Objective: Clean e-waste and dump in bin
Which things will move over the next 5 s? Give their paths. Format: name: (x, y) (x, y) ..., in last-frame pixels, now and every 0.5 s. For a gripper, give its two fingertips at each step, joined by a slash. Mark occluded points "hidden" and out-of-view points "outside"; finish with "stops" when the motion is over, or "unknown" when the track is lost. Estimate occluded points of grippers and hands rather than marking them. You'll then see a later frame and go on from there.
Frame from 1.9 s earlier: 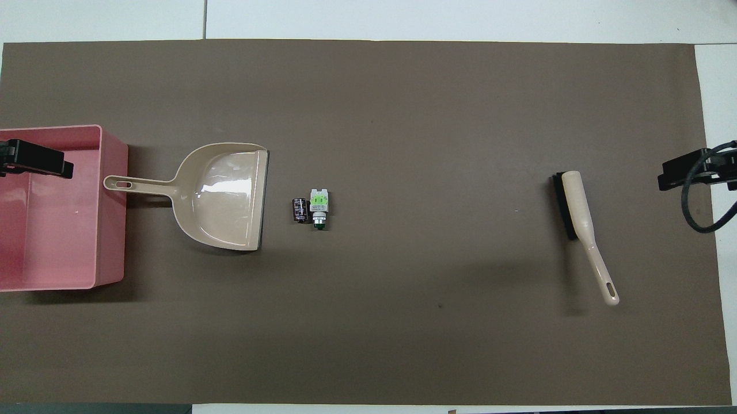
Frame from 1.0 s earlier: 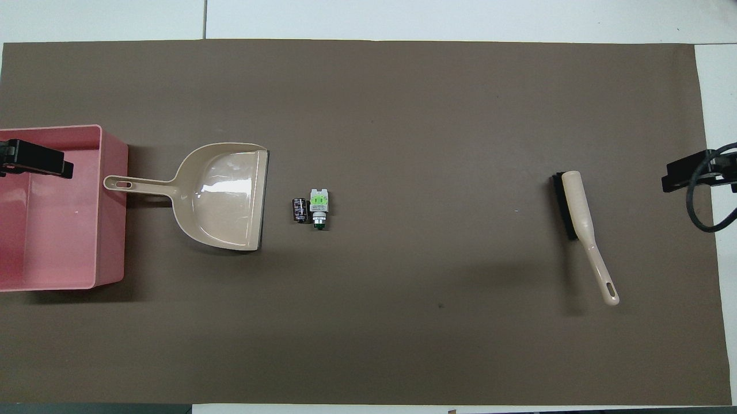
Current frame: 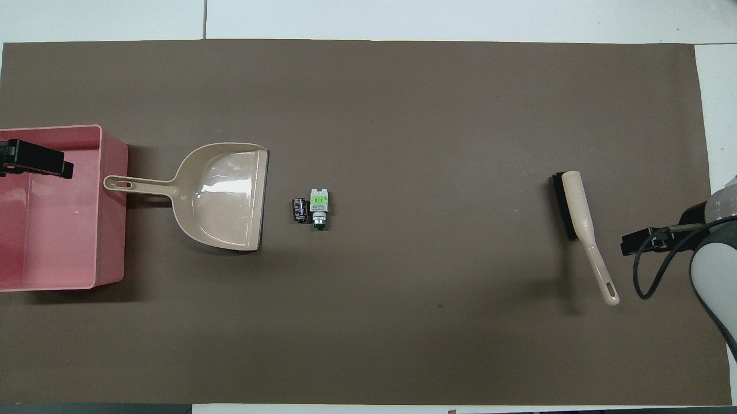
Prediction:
beige hand brush: (583, 230) (583, 230) (583, 230) (583, 230) (583, 230) (582, 228) (578, 219) (570, 212) (565, 212) (561, 212) (540, 214)
robot's left gripper: (64, 170)/(2, 168) (64, 170)/(2, 168) (67, 171)/(5, 169) (64, 168)/(3, 158) (53, 163)/(4, 128) (70, 177)/(55, 126) (107, 190)/(105, 145) (141, 206)/(142, 165) (152, 213)/(151, 174) (159, 205)/(158, 180) (163, 198)/(163, 183)
robot's right gripper: (679, 245)/(628, 248) (640, 256)/(595, 261) (618, 262)/(577, 270) (615, 266)/(579, 274) (611, 268)/(584, 274) (601, 270)/(590, 273) (607, 257)/(596, 261) (591, 254)/(578, 257) (590, 254)/(578, 257) (587, 254)/(575, 257) (566, 257)/(554, 259)

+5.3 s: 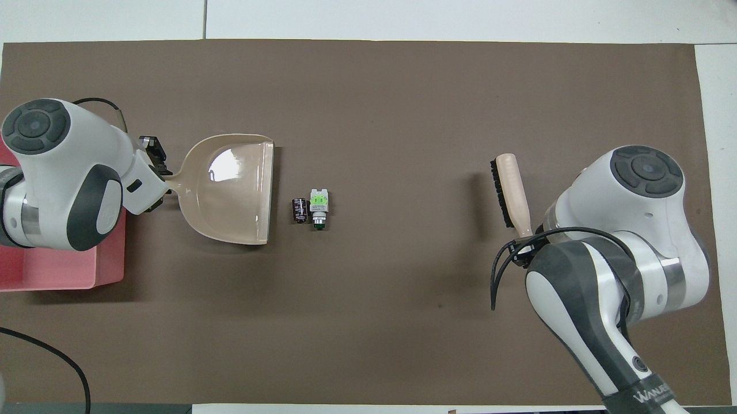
beige dustpan: (214, 187) (215, 201) (219, 210) (220, 211) stops
beige hand brush: (519, 216) (509, 218) (457, 225) (400, 225) (371, 227) (360, 229) (350, 230) (334, 233) (310, 236) (285, 235) (272, 231)
black capacitor: (301, 209) (301, 209) (301, 209) (301, 209) (301, 209) (301, 209) (301, 209) (296, 209) (280, 209) (248, 210) (226, 210)
green and white push-button switch: (319, 208) (319, 208) (319, 208) (319, 208) (319, 208) (319, 208) (319, 208) (312, 209) (295, 211) (283, 213) hidden
robot's left gripper: (163, 190)/(164, 175) (165, 199)/(167, 184) (169, 210)/(171, 195) (170, 212)/(172, 197) (173, 216)/(175, 201) (175, 216)/(176, 201) stops
robot's right gripper: (539, 260)/(527, 262) (530, 262)/(517, 264) (473, 272)/(461, 273) (405, 268)/(393, 270) (385, 268)/(373, 269) (371, 272)/(359, 273) (356, 276)/(344, 276) (344, 277)/(333, 277) (310, 285)/(298, 284) (280, 286)/(268, 285) (271, 279)/(260, 278)

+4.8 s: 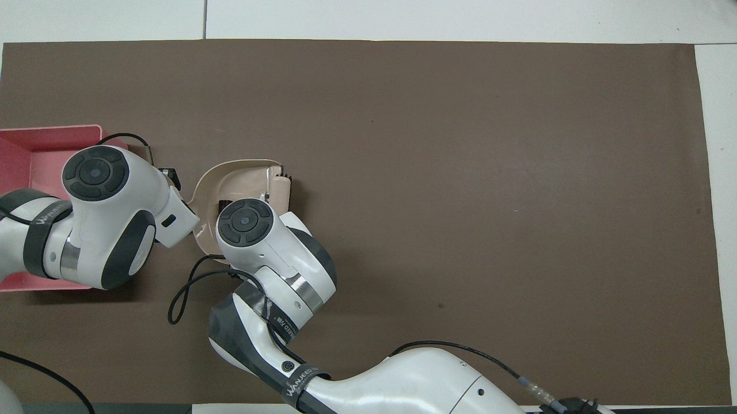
beige dustpan: (223, 214) (223, 214) (228, 214) (231, 212) (221, 204) (162, 194) (56, 184) (8, 189) (10, 198) (14, 198) (28, 202)
beige hand brush: (274, 232) (269, 229) (275, 221) (288, 213) (373, 209) (496, 222) (566, 231) (583, 238) (580, 241) stops
black capacitor: (226, 210) hidden hidden (249, 213) (224, 204) (151, 193) (46, 189) hidden hidden (95, 203) (90, 221)
green and white push-button switch: hidden hidden hidden (269, 214) (258, 203) (198, 189) (89, 178) (26, 183) (14, 192) (92, 188) (96, 189)
robot's left gripper: (176, 218)/(177, 203) (177, 220)/(178, 206) (182, 220)/(183, 206) (188, 220)/(189, 205) (179, 210)/(180, 195) (117, 197)/(118, 181) outside outside outside outside outside
robot's right gripper: (276, 282)/(264, 280) (265, 279)/(253, 277) (267, 273)/(255, 270) (284, 266)/(271, 264) (378, 251)/(365, 250) (512, 282)/(499, 281) (599, 278)/(586, 278) (596, 286)/(584, 287) (596, 286)/(584, 287) (594, 284)/(581, 285) (612, 276)/(571, 279)

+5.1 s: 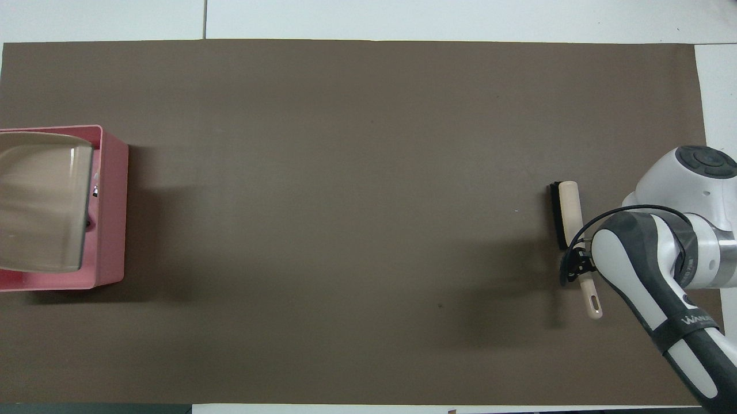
beige dustpan: (30, 202) (144, 204) (228, 214) (221, 213) (213, 213) (218, 215) stops
black capacitor: (90, 223) (89, 206) hidden hidden hidden hidden hidden hidden hidden (90, 205) (90, 205)
robot's left gripper: outside (83, 203)/(86, 185) (179, 217)/(181, 201) (171, 218)/(172, 203) (164, 217)/(165, 202) (170, 222)/(171, 207) (173, 231)/(168, 189) (140, 241)/(111, 207) (139, 203)/(89, 192) (94, 168)/(36, 163) (49, 192)/outside
robot's right gripper: (614, 273)/(571, 277) (635, 237)/(588, 242) (686, 199)/(628, 202) (712, 197)/(652, 198) (725, 197)/(663, 196) (723, 196)/(661, 195) (734, 197)/(672, 195) outside/(682, 195) stops

